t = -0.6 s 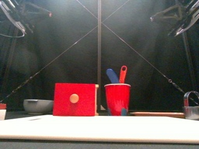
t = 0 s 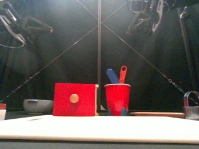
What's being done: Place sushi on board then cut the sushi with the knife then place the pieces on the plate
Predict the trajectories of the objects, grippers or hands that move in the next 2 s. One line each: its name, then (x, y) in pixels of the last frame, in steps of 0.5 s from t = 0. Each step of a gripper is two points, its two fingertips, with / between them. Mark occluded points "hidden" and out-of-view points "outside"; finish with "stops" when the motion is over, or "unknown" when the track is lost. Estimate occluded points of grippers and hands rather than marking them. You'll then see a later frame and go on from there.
robot's left gripper: (50, 31)/(50, 31) (48, 43)/(48, 43) (44, 53)/(44, 53) (43, 55)/(43, 55) (42, 58)/(42, 58)
robot's right gripper: (130, 31)/(130, 32) (127, 47)/(127, 47) (99, 48)/(110, 55) (71, 63)/(88, 69) (70, 80)/(88, 81)

